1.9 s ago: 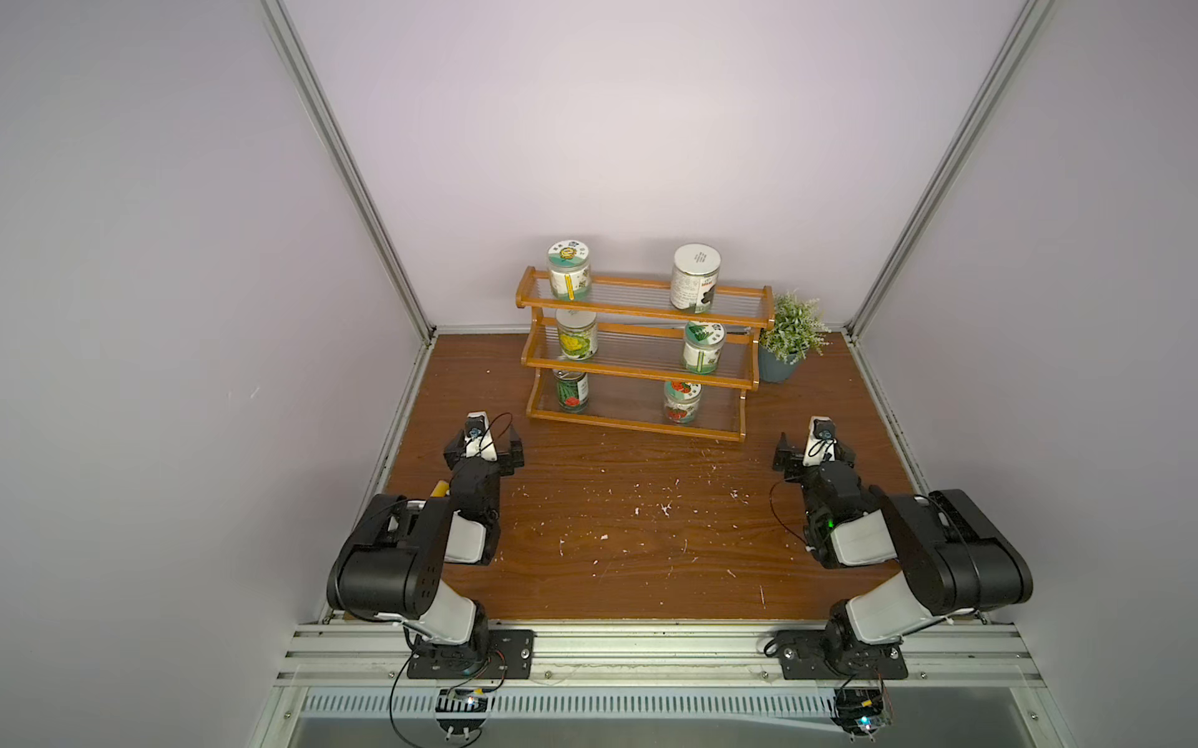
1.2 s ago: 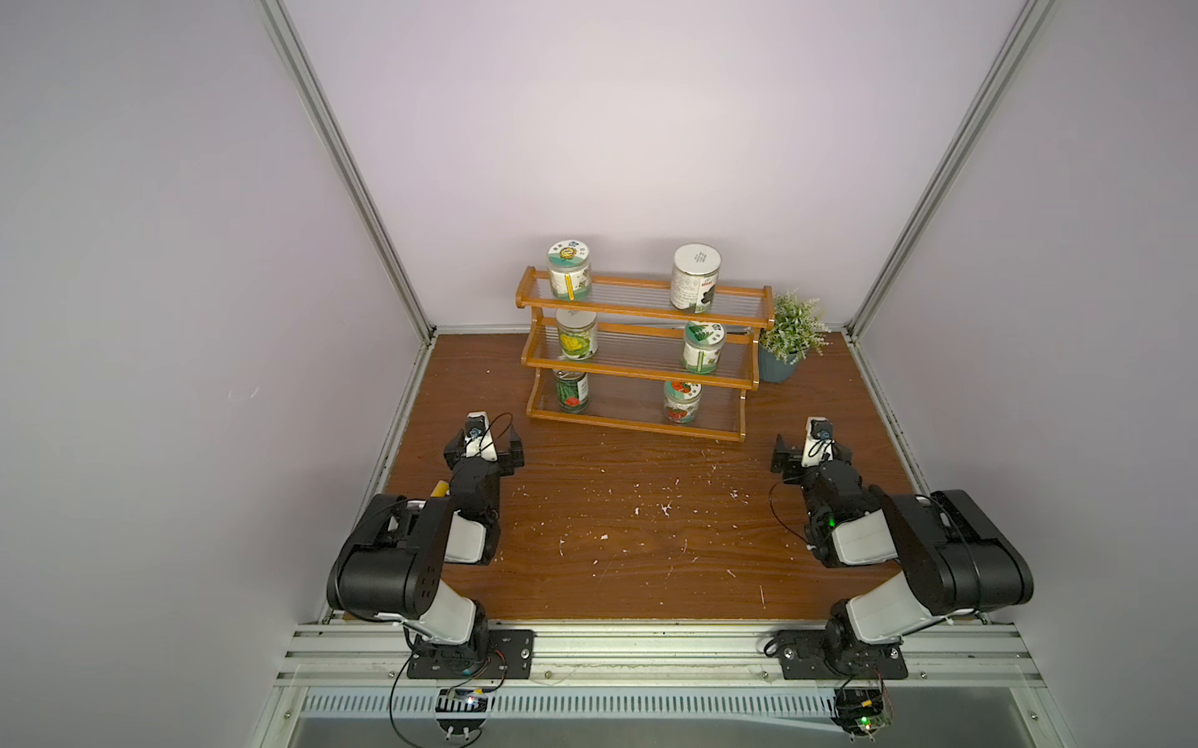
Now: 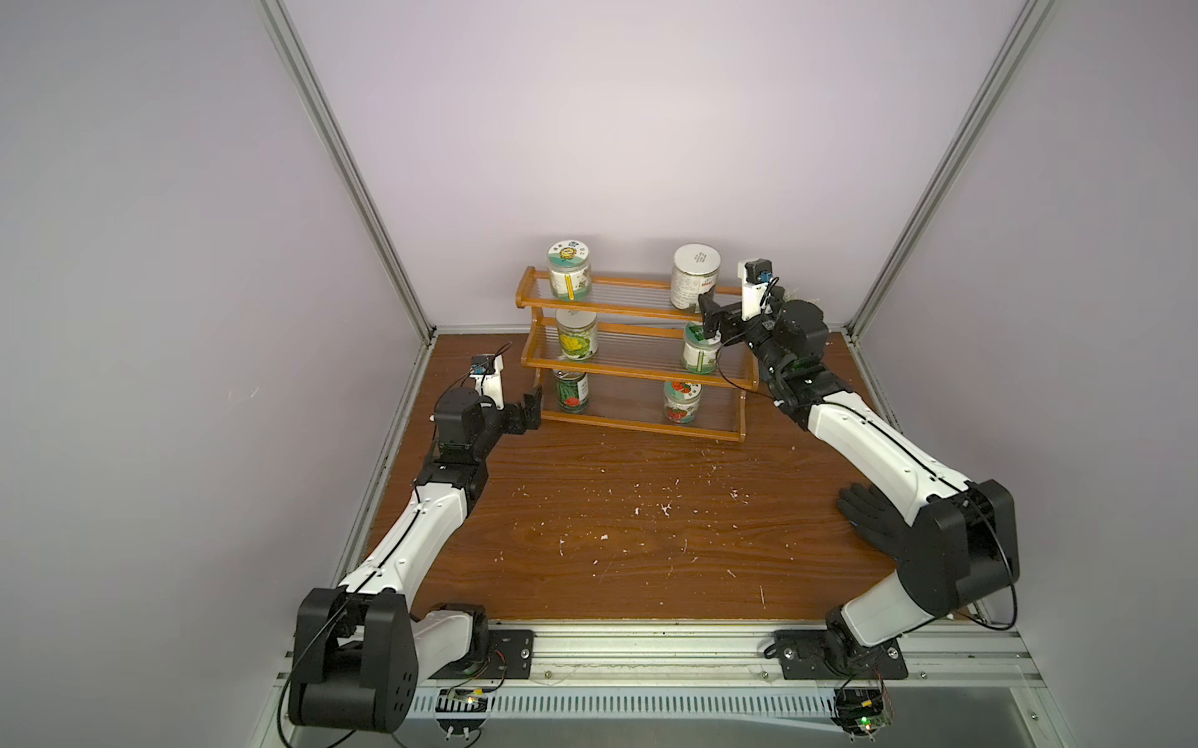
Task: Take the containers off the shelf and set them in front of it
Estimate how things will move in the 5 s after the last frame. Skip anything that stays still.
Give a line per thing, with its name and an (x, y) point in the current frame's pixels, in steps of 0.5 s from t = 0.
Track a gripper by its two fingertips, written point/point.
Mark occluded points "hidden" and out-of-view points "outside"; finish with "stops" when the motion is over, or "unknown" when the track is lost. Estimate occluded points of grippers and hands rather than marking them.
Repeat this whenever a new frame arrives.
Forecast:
white-lidded jar with pale label: (694, 277) (693, 273) (691, 270) (689, 267) (705, 279) (721, 290) (738, 335) (760, 410) (780, 450) (785, 464) (784, 465)
robot's right gripper: (701, 294)/(748, 280) (684, 275)/(730, 261) (672, 270)/(716, 256) (682, 265)/(701, 258) (678, 267)/(706, 258) (692, 266)/(725, 256) (719, 341)/(753, 328) (742, 416)/(775, 408) (764, 450)/(798, 451) (772, 462)/(807, 468) (769, 461)/(801, 471)

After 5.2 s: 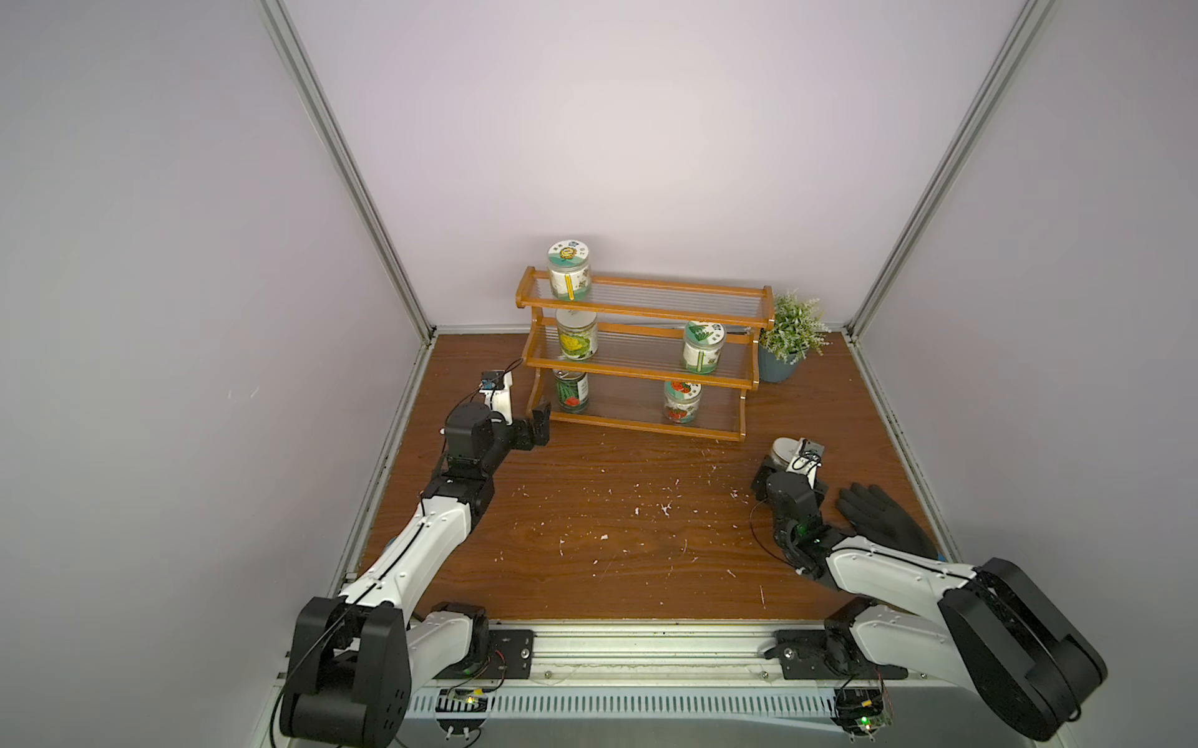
jar with colorful picture lid: (571, 269) (571, 269) (571, 269) (571, 269) (571, 269) (571, 269) (571, 269) (573, 269) (577, 269) (573, 254) (562, 315)
robot's left gripper: (506, 401)/(550, 404) (505, 401)/(549, 404) (503, 402)/(547, 405) (504, 399)/(549, 402) (513, 301)/(560, 309) (532, 280)/(577, 291) (544, 259)/(589, 273) (554, 251)/(598, 265) (559, 250)/(597, 261) (553, 234)/(594, 247) (551, 300)/(593, 316)
robot's right gripper: (769, 458)/(801, 470) (762, 459)/(802, 473) (751, 465)/(799, 478) (754, 431)/(805, 444) (738, 422)/(790, 427) (730, 413)/(782, 416) (726, 410)/(779, 412) (723, 410)/(775, 412) stops

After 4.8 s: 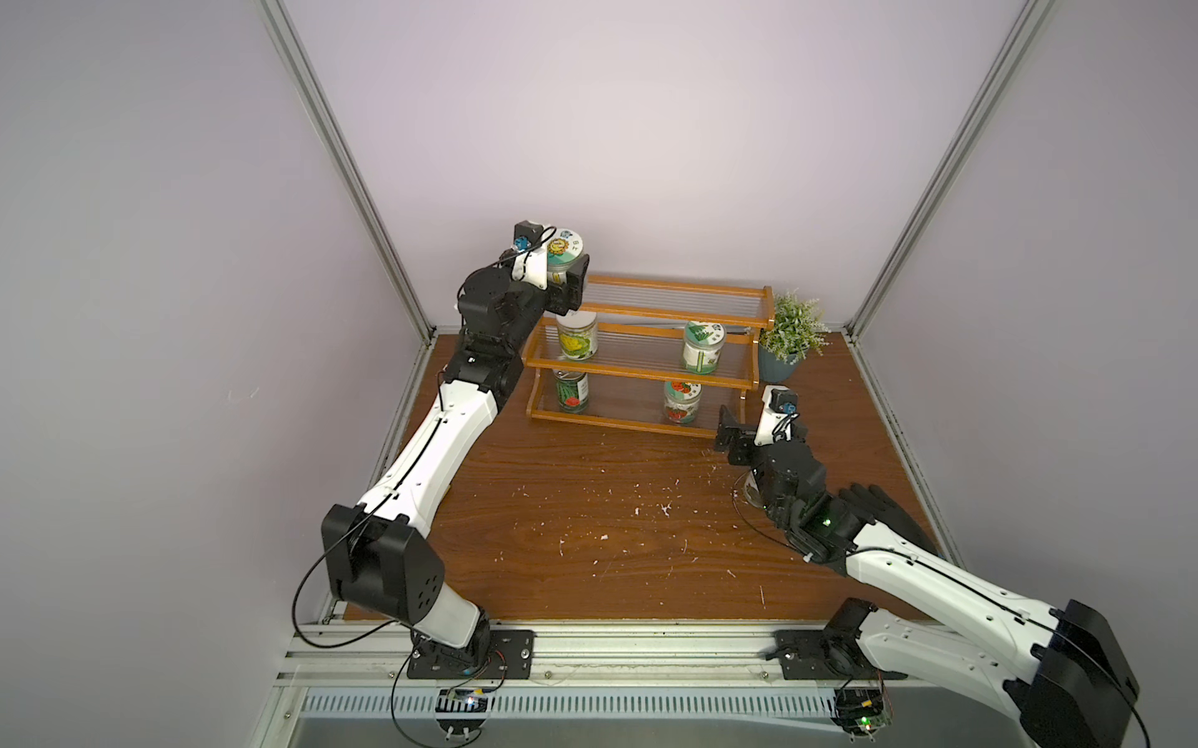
jar with colorful picture lid: (563, 264) (560, 393) (545, 447) stops
robot's left gripper: (544, 243)/(588, 258) (539, 373)/(580, 388) (524, 431)/(564, 438) (517, 432)/(556, 434) (521, 436)/(559, 437) (520, 432)/(558, 430) (520, 437)/(557, 433) (520, 447)/(565, 442) (512, 429)/(559, 423) (529, 404)/(578, 409) (551, 409)/(594, 425)
robot's right gripper: (721, 406)/(773, 408) (718, 407)/(769, 407) (726, 402)/(778, 404) (730, 409)/(781, 410) (728, 411)/(780, 411) (727, 411)/(778, 412) (727, 410)/(778, 411) (727, 410)/(778, 411) (721, 411)/(772, 410) (700, 381)/(749, 375) (688, 357)/(734, 349)

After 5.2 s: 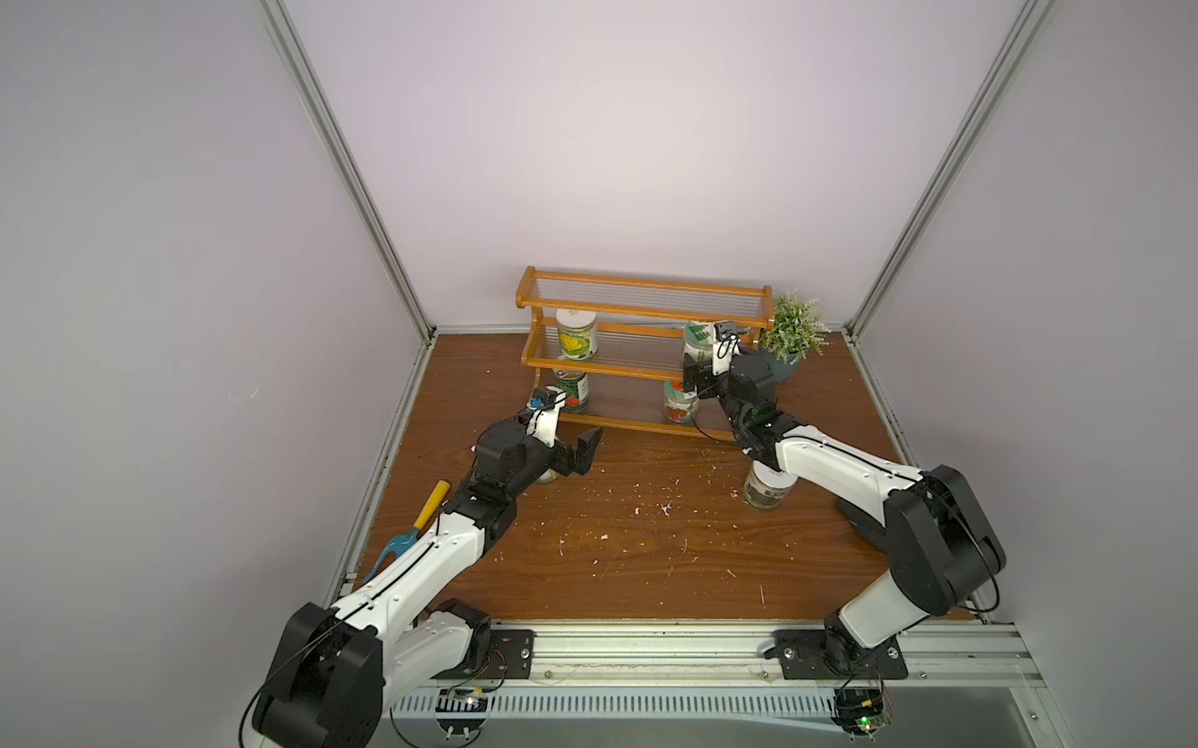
jar with green leaf label: (702, 346) (702, 346) (702, 347) (702, 350) (705, 367) (710, 409) (724, 473) (742, 499) (757, 511) (762, 515) (765, 519)
robot's right gripper: (687, 353)/(733, 344) (684, 343)/(728, 335) (686, 340)/(721, 334) (686, 345)/(720, 338) (689, 368)/(724, 357) (697, 416)/(732, 399) (705, 487)/(739, 470) (724, 511)/(761, 503) (735, 519)/(772, 518) (745, 519)/(783, 525) (749, 517)/(789, 525)

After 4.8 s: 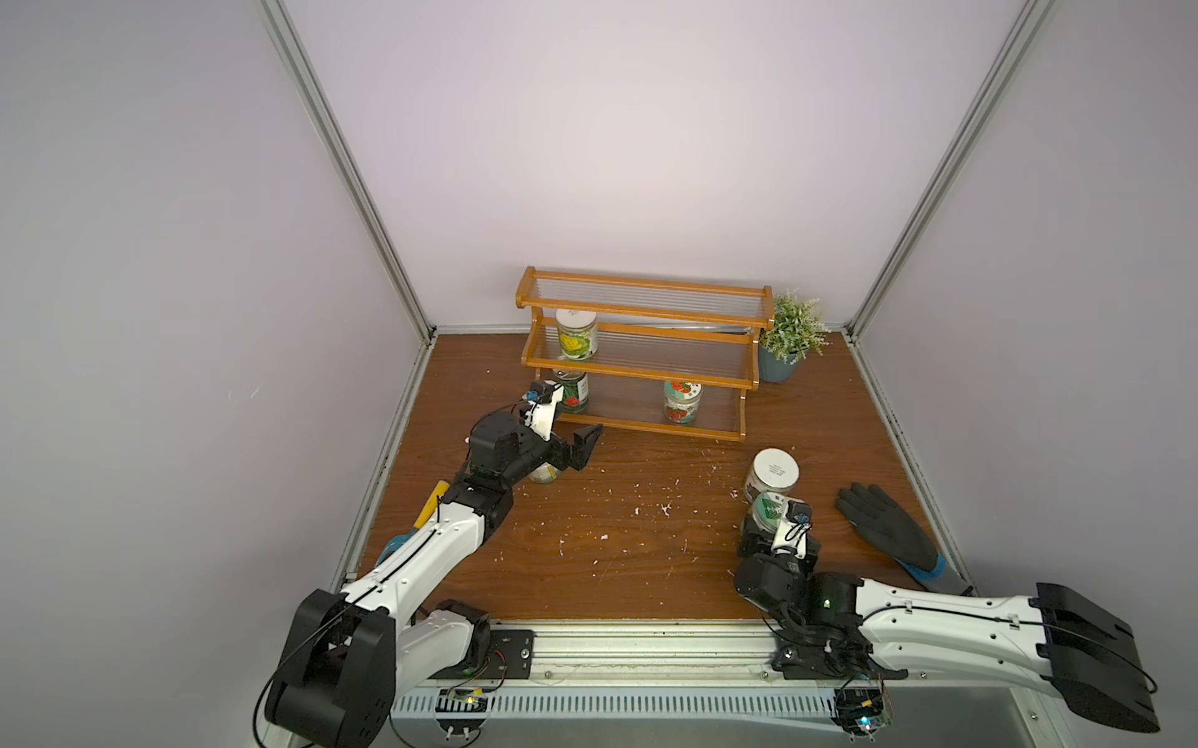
white-lidded jar with yellow label: (577, 335) (577, 335) (577, 335) (577, 335) (577, 335) (577, 335) (577, 335) (578, 335) (578, 337) (577, 343) (571, 363)
robot's left gripper: (563, 408)/(601, 427) (563, 407)/(601, 427) (562, 406)/(600, 427) (555, 391)/(595, 407) (554, 358)/(597, 369) (556, 334)/(599, 345) (556, 320)/(599, 330) (562, 315)/(598, 323) (563, 316)/(599, 324) (561, 326)/(599, 335) (552, 355)/(591, 364)
robot's right gripper: (749, 518)/(788, 526) (744, 517)/(794, 527) (737, 502)/(788, 513) (719, 484)/(772, 489) (699, 452)/(754, 450) (685, 434)/(738, 430) (683, 433)/(735, 427) (681, 434)/(732, 428) (681, 434)/(732, 428) (685, 430)/(736, 426) (691, 432)/(741, 427)

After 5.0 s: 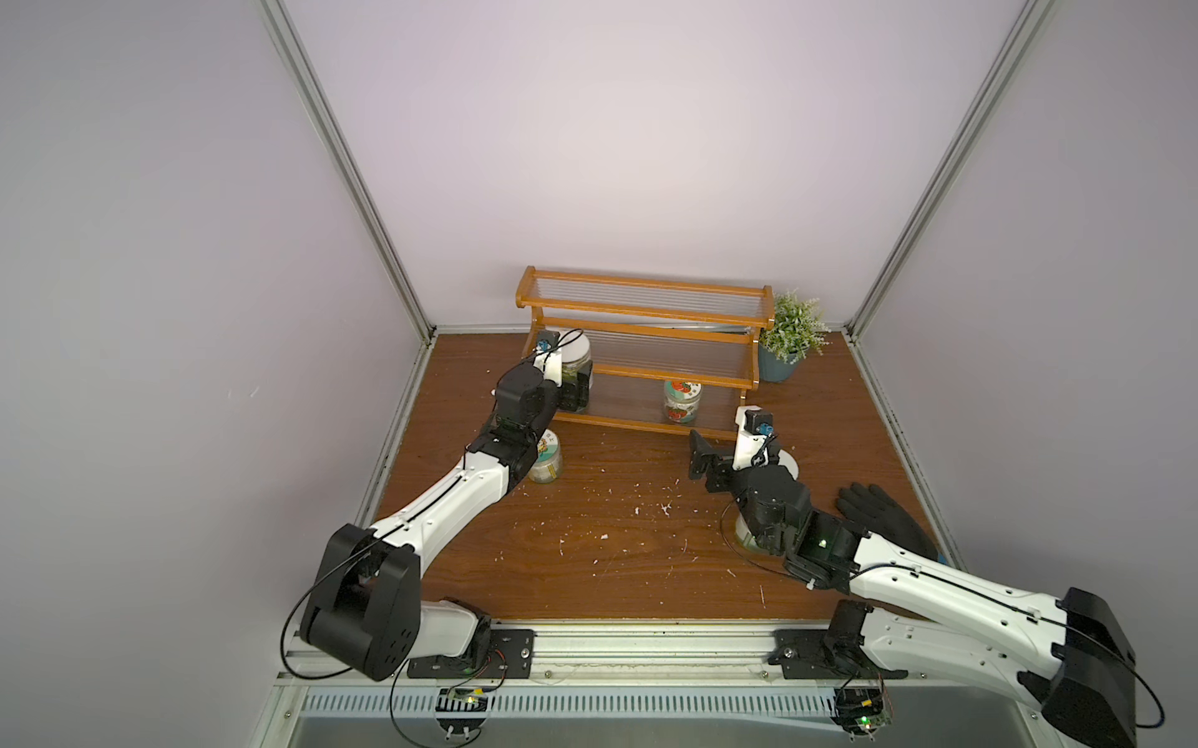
white-lidded jar with yellow label: (571, 363) (588, 428) (573, 477) (552, 488) (539, 495) stops
robot's left gripper: (552, 355)/(591, 364) (568, 418)/(608, 434) (552, 469)/(592, 480) (524, 493)/(565, 495) (519, 492)/(561, 489) (516, 497)/(557, 489) (513, 504)/(562, 496) (513, 482)/(565, 476) (524, 442)/(578, 443) (524, 420)/(572, 423) (526, 411)/(570, 416)
robot's right gripper: (691, 432)/(741, 427) (693, 437)/(743, 432) (698, 438)/(748, 433) (703, 441)/(753, 435) (704, 441)/(754, 435) (708, 439)/(758, 434) (709, 440)/(759, 435) (699, 445)/(749, 439) (688, 441)/(734, 436) (680, 424)/(724, 421) (664, 407)/(708, 403)

